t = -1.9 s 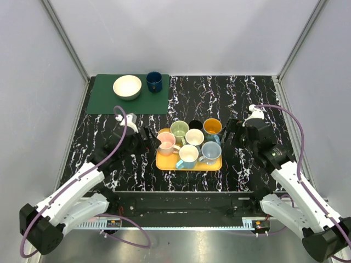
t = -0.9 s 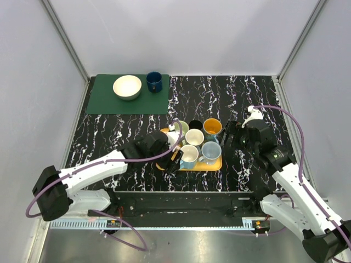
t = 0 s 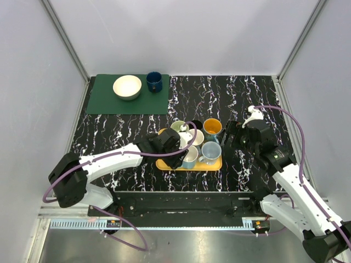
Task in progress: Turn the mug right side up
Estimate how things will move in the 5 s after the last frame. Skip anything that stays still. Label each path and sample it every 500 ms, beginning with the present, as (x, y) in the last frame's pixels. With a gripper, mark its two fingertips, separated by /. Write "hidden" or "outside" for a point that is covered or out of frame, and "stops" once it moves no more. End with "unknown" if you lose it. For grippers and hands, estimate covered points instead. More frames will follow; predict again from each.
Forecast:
light blue faceted mug: (189, 157) (188, 157) (190, 145) (184, 112) (192, 108) (193, 106) (196, 104) (197, 102) (200, 101) (212, 90) (232, 88)
robot's left gripper: (177, 160)/(182, 165) (179, 163)/(181, 164) (181, 153)/(182, 154) (175, 119)/(176, 119) (186, 120)/(186, 120) (186, 120)/(186, 120) (190, 119)/(190, 119) (193, 117)/(193, 117) (195, 121)/(194, 121) (182, 124)/(181, 125) (161, 129)/(171, 128)
robot's right gripper: (217, 136)/(235, 139) (218, 136)/(235, 139) (219, 130)/(236, 132) (214, 131)/(223, 130) (201, 125)/(205, 126) (196, 118)/(198, 118) (194, 118)/(196, 118) (194, 117)/(194, 118) (196, 120)/(196, 120) (203, 114)/(204, 114) (242, 84)/(244, 85)

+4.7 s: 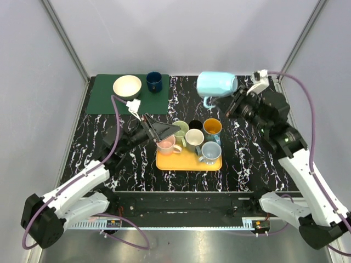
light blue faceted mug: (217, 85) (245, 89) (265, 93) (262, 97) stops
robot's left gripper: (176, 127)/(180, 127) (151, 131)/(164, 130) (150, 136)/(165, 135) (153, 139)/(168, 138) (153, 139)/(168, 137) (147, 135)/(163, 132) (159, 140)/(176, 139) (160, 151)/(176, 144) (185, 160)/(198, 164) (198, 154)/(209, 162) (197, 157)/(205, 163)
robot's right gripper: (214, 99)/(215, 100) (257, 90)/(259, 91) (261, 98)/(263, 99) (258, 102)/(260, 103) (252, 102)/(264, 110) (216, 118)/(232, 125) (214, 134)/(232, 138) (205, 137)/(224, 138) (207, 137)/(227, 138) (213, 136)/(233, 138) (215, 134)/(235, 136)

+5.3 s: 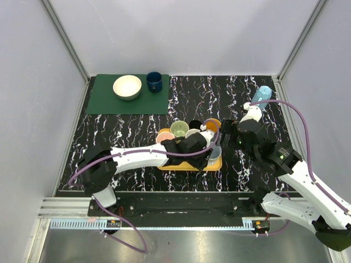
pale grey footed mug: (211, 153) (213, 153) (213, 153) (213, 153) (209, 147) (187, 108) (186, 109) (184, 108) (181, 105) (181, 103) (180, 103)
robot's left gripper: (200, 160)/(207, 165) (204, 160)/(209, 164) (207, 160)/(210, 162) (207, 161)/(208, 162) (207, 160)/(208, 161) (185, 125)/(186, 125) (181, 124)/(181, 124) (179, 123)/(178, 123) (178, 122)/(178, 122) stops
robot's right gripper: (215, 134)/(235, 136) (217, 134)/(237, 136) (219, 133)/(240, 136) (220, 134)/(241, 137) (229, 128)/(250, 132) (232, 128)/(247, 132) (188, 127)/(195, 126) (183, 120)/(187, 118) (179, 118)/(183, 118) (178, 116)/(181, 116) (180, 116)/(180, 116)

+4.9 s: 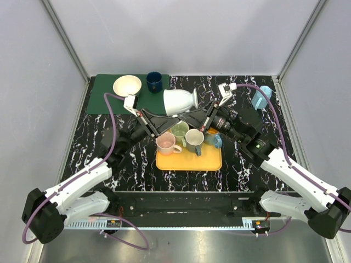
pale grey footed mug: (180, 102) (181, 105) (185, 110) (209, 102) (237, 95) (237, 88) (238, 93) (241, 96) stops
robot's left gripper: (180, 120)/(179, 120) (180, 121)/(180, 121) (182, 127)/(181, 127) (175, 130)/(174, 129) (163, 135)/(166, 137) (163, 138)/(167, 140) (165, 139)/(170, 140) (165, 140)/(171, 141) (160, 141)/(172, 140) (157, 140)/(171, 140) (159, 144)/(172, 145)
robot's right gripper: (180, 116)/(180, 116) (181, 118)/(182, 118) (186, 123)/(187, 123) (212, 110)/(213, 110) (247, 97)/(248, 97) (236, 93)/(237, 94) (236, 99)/(237, 99) (237, 103)/(243, 105) (231, 93)/(240, 97) (219, 131)/(232, 133) (213, 138)/(225, 138)

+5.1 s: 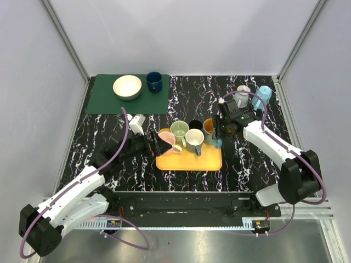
blue butterfly mug with orange interior: (212, 130) (214, 129) (214, 129) (206, 121) (197, 112) (190, 102) (190, 99) (193, 96) (195, 95) (195, 95) (190, 88)
robot's left gripper: (159, 145)/(171, 146) (158, 145)/(171, 146) (158, 147)/(171, 147) (157, 145)/(170, 146) (164, 130)/(172, 128) (182, 125)/(184, 126) (190, 116)/(192, 116) (195, 112)/(196, 111) (199, 112)/(199, 112) (199, 113)/(200, 113) (188, 103)/(188, 104)
robot's right gripper: (213, 138)/(223, 137) (215, 137)/(220, 137) (215, 137)/(219, 137) (223, 134)/(227, 133) (213, 116)/(216, 117) (196, 111)/(198, 112) (196, 110)/(197, 111) (198, 109)/(199, 110) (199, 109)/(200, 110) (199, 111)/(201, 112) (205, 115)/(214, 116)

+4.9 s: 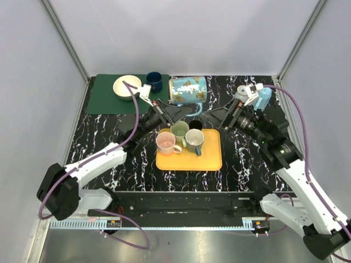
blue butterfly mug with orange interior: (188, 91) (199, 65) (197, 90) (192, 92) (185, 92) (179, 93) stops
robot's left gripper: (191, 108)/(191, 108) (196, 69)/(199, 69) (193, 94)/(196, 95) (182, 91)/(185, 92) (172, 96)/(175, 96) (175, 99)/(177, 100) (170, 89)/(181, 91) (137, 81)/(158, 79) (134, 126)/(151, 126) (133, 132)/(150, 131) (133, 134)/(150, 133)
robot's right gripper: (201, 114)/(209, 115) (231, 114)/(247, 119) (246, 115)/(265, 122) (236, 118)/(256, 125) (232, 115)/(251, 122) (229, 118)/(248, 124) (226, 121)/(245, 127) (206, 133)/(224, 134) (194, 145)/(210, 141) (194, 151)/(205, 146) (195, 150)/(202, 147)

